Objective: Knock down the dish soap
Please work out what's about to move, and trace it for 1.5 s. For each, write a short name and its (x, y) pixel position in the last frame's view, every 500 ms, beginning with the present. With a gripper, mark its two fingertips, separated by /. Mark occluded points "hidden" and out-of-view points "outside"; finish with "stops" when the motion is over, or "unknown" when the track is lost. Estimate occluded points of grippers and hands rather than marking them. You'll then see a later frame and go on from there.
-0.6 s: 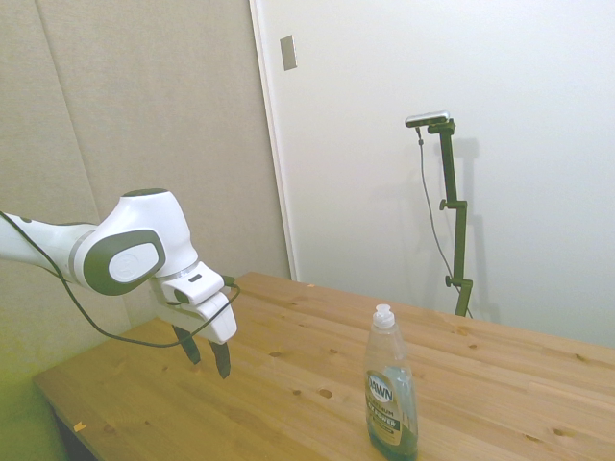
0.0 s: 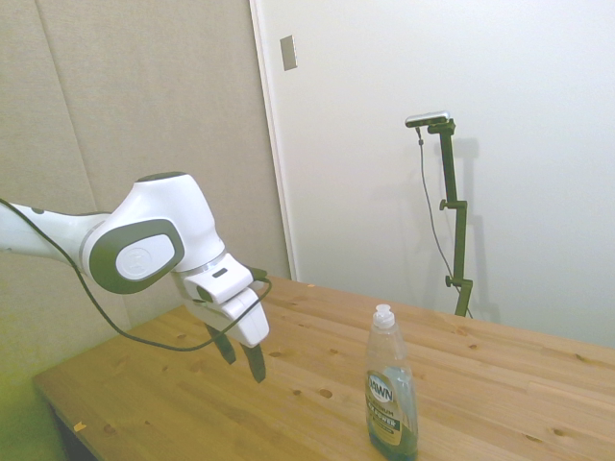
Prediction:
robot gripper: (232, 363)/(260, 381) (284, 373)/(307, 388) (336, 384)/(353, 395) (365, 390)/(375, 396)

